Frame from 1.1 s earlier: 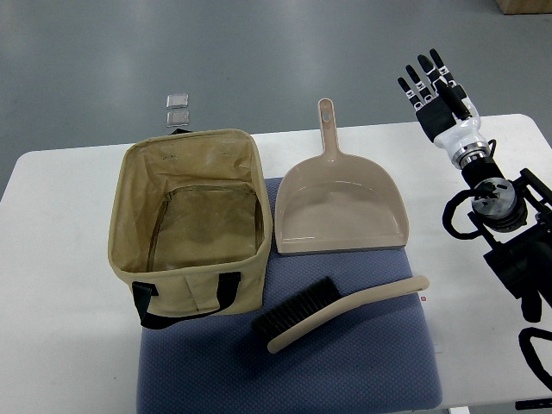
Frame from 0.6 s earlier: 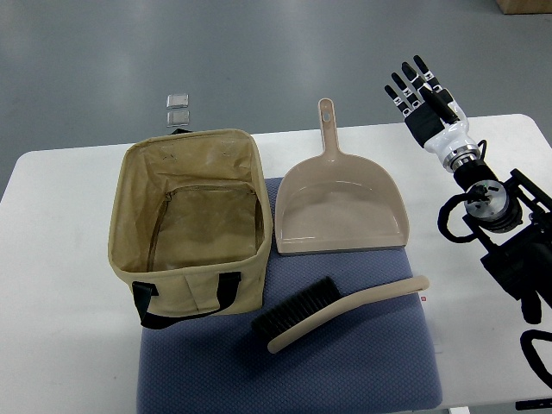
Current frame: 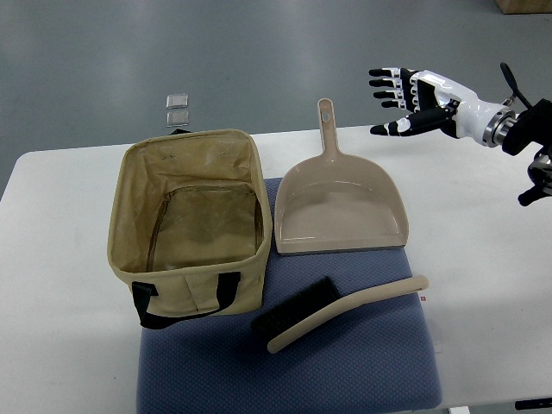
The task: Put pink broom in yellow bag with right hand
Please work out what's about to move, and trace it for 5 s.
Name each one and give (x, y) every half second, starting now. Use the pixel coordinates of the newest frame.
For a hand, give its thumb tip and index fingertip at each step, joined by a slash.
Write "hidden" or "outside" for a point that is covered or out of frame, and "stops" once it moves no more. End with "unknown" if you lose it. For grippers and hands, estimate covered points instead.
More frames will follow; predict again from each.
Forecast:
pink hand broom with black bristles: (332, 310) (332, 310) (332, 310) (332, 310) (332, 310) (332, 310) (332, 310) (333, 299) (336, 278) (350, 221) (343, 141)
black and white robot hand: (372, 130)/(370, 72) (417, 209)/(373, 149) (413, 258)/(365, 203) (412, 281)/(364, 229) (409, 302)/(360, 252) (402, 305)/(364, 267) (395, 304)/(369, 280) (392, 288)/(374, 271) (393, 260)/(382, 245) (415, 208)/(401, 191) (413, 128)/(402, 110)

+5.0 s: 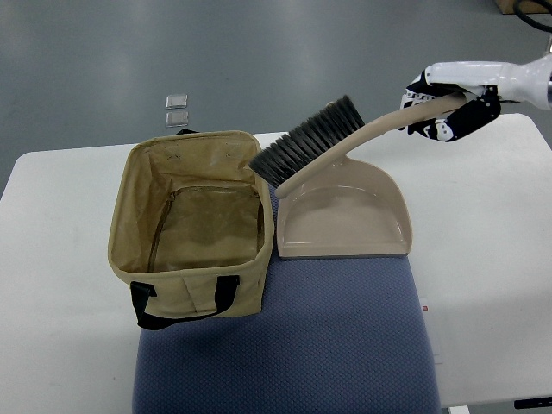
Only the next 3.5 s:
pink hand broom with black bristles: (344, 141) (235, 145) (206, 185) (201, 216) (202, 220) stops
black and white robot hand: (414, 129)/(403, 110) (304, 117)/(292, 103) (270, 146)/(248, 123) (258, 164)/(223, 129) (279, 75)/(240, 7) outside outside (431, 41)/(444, 34)

